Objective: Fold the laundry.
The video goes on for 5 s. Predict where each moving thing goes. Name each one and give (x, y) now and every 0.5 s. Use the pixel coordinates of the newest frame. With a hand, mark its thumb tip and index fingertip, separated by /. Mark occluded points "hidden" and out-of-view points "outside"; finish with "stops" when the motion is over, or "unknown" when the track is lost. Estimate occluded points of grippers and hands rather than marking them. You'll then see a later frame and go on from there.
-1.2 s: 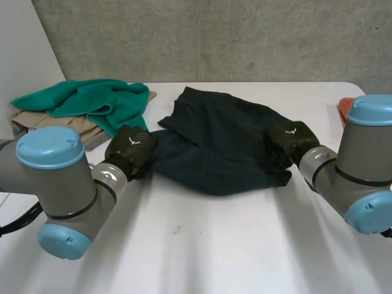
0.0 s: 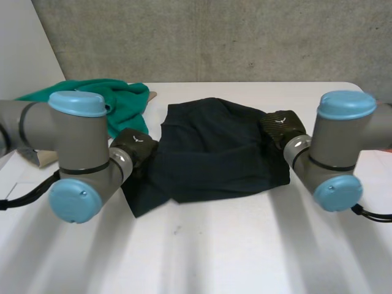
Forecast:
black shorts: (208, 154) (210, 154) (212, 153) (207, 133) (204, 109) (228, 79) (254, 72) (251, 113) (234, 110) (222, 118) (198, 137)
left robot hand: (146, 171)/(157, 153) (142, 194)/(157, 163) (141, 205)/(158, 170) (135, 142)/(145, 125) (123, 69)/(129, 61) (127, 60)/(136, 54) outside (190, 174)/(189, 127) (178, 156)/(173, 122) (136, 112)/(139, 94) (126, 62)/(134, 47)
right robot hand: (269, 153)/(262, 140) (276, 175)/(261, 154) (278, 189)/(260, 166) (283, 137)/(274, 124) (302, 68)/(295, 58) (301, 64)/(292, 55) outside (260, 61)/(253, 48) (255, 47)/(247, 32) (276, 50)/(268, 37) (277, 69)/(269, 57)

